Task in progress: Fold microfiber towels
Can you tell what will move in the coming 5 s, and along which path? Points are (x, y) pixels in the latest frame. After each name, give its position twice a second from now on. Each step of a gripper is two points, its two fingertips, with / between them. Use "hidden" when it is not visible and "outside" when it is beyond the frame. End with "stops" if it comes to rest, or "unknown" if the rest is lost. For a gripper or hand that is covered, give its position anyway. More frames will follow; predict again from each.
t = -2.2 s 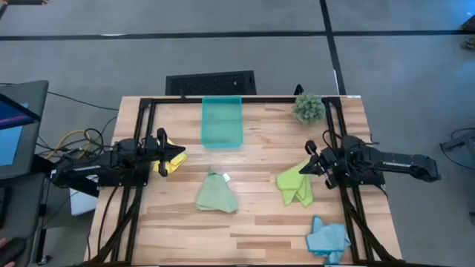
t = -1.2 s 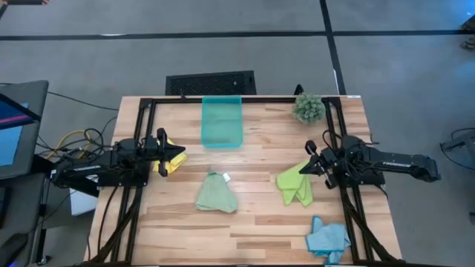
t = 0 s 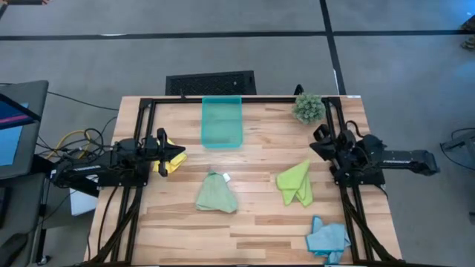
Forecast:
lime green microfiber towel: (295, 184) (295, 184) (295, 184) (295, 184) (294, 184) (289, 185) (258, 185) (268, 189) (269, 190) (271, 191) (261, 205)
robot's left gripper: (185, 148)/(185, 148) (185, 148)/(185, 148) (185, 148)/(185, 148) (185, 148)/(185, 148) (185, 148)/(185, 148) (185, 148)/(185, 148) (185, 148)/(185, 148) (185, 148)/(185, 148) (185, 148)/(185, 148) (184, 143)/(184, 143) (183, 137)/(183, 137)
robot's right gripper: (310, 146)/(309, 144) (296, 167)/(296, 166) (288, 183)/(288, 177) (283, 193)/(283, 186) (278, 184)/(278, 181) (270, 174)/(270, 174) (279, 162)/(279, 162) (276, 175)/(276, 175) (271, 176)/(271, 176) (266, 184)/(266, 183) (272, 175)/(272, 175)

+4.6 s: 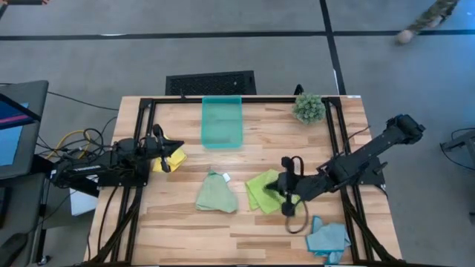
lime green microfiber towel: (271, 191) (258, 208) (270, 186) (270, 188) (270, 187) (270, 187) (269, 187) (268, 187) (267, 187) (268, 193) (269, 201)
robot's left gripper: (184, 142)/(184, 142) (183, 137)/(183, 137) (185, 139)/(185, 139) (233, 158)/(233, 158) (260, 178)/(258, 185) (259, 181)/(256, 186) (259, 186)/(258, 187) (256, 182)/(255, 184) (251, 177)/(251, 177) (251, 168)/(251, 168) (242, 179)/(242, 179)
robot's right gripper: (265, 192)/(265, 191) (278, 161)/(278, 161) (290, 157)/(290, 157) (290, 163)/(290, 163) (293, 176)/(294, 176) (293, 177)/(293, 177) (293, 177)/(293, 176) (293, 177)/(293, 177) (293, 179)/(293, 179) (296, 195)/(296, 195) (309, 210)/(309, 210)

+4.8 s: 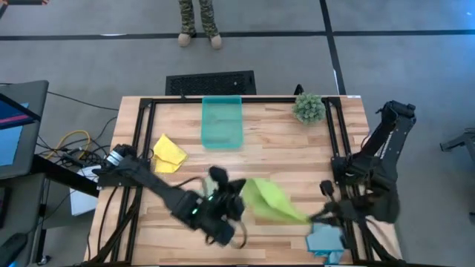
lime green microfiber towel: (270, 200) (268, 203) (274, 213) (272, 222) (272, 190) (273, 193) (274, 196) (274, 197) (275, 184) (276, 193) (276, 193)
robot's left gripper: (245, 179)/(245, 179) (243, 160)/(243, 160) (243, 212)/(243, 212) (245, 175)/(245, 175) (241, 163)/(241, 163) (242, 185)/(242, 185) (244, 204)/(244, 204) (248, 191)/(248, 191) (246, 172)/(246, 172) (243, 196)/(243, 196) (244, 200)/(244, 200)
robot's right gripper: (310, 224)/(310, 223) (297, 182)/(297, 181) (312, 237)/(311, 236) (297, 186)/(298, 186) (295, 170)/(295, 170) (300, 183)/(300, 182) (307, 198)/(308, 198) (304, 190)/(304, 190) (305, 164)/(305, 164) (306, 200)/(306, 199) (306, 205)/(306, 205)

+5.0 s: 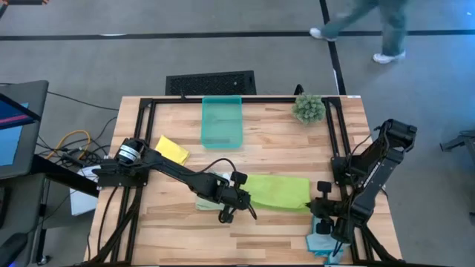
robot's left gripper: (244, 200)/(244, 200) (243, 198)/(243, 198) (243, 196)/(243, 196) (245, 194)/(245, 195) (249, 197)/(248, 202) (248, 197)/(247, 200) (248, 203)/(244, 209) (244, 203)/(240, 209) (248, 197)/(244, 206) (254, 201)/(250, 209) (255, 199)/(254, 202)
robot's right gripper: (306, 205)/(306, 205) (307, 211)/(307, 210) (309, 215)/(308, 211) (312, 222)/(311, 217) (307, 213)/(307, 212) (307, 218)/(306, 215) (311, 222)/(309, 215) (308, 214)/(308, 214) (313, 197)/(313, 197) (315, 190)/(315, 190) (315, 190)/(316, 189)

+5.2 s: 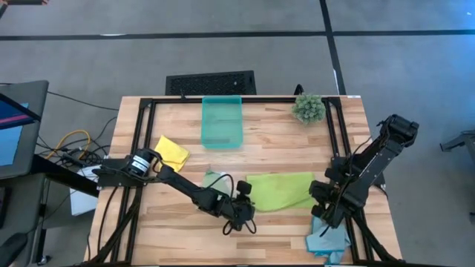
lime green microfiber towel: (281, 191) (281, 193) (281, 194) (281, 194) (282, 194) (282, 194) (281, 192) (278, 192) (278, 182) (279, 178) (280, 183)
robot's left gripper: (254, 205)/(254, 207) (257, 210)/(254, 219) (257, 212)/(256, 217) (256, 217)/(255, 220) (259, 213)/(257, 220) (257, 216)/(257, 216) (254, 195)/(254, 195) (253, 191)/(253, 191) (254, 144)/(254, 144) (252, 168)/(252, 168) (248, 185)/(248, 185)
robot's right gripper: (315, 190)/(316, 190) (315, 190)/(316, 190) (315, 190)/(316, 190) (315, 190)/(315, 190) (315, 190)/(315, 190) (315, 190)/(315, 190) (315, 190)/(315, 190) (312, 192)/(312, 192) (311, 147)/(312, 147) (311, 167)/(311, 167) (313, 188)/(313, 188)

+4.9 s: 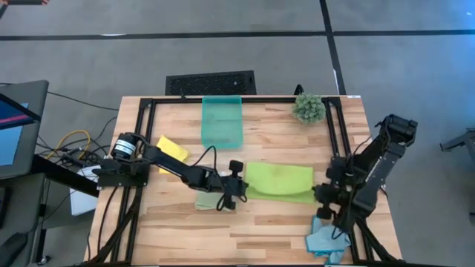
robot's left gripper: (248, 184)/(248, 184) (247, 193)/(247, 193) (247, 191)/(247, 191) (247, 194)/(247, 194) (247, 194)/(247, 194) (247, 195)/(247, 195) (243, 197)/(243, 199) (249, 195)/(247, 201) (252, 184)/(251, 188) (254, 171)/(254, 174) (244, 166)/(245, 170)
robot's right gripper: (313, 188)/(313, 188) (315, 192)/(315, 191) (314, 197)/(314, 197) (316, 199)/(316, 197) (312, 201)/(313, 196) (312, 201)/(312, 200) stops

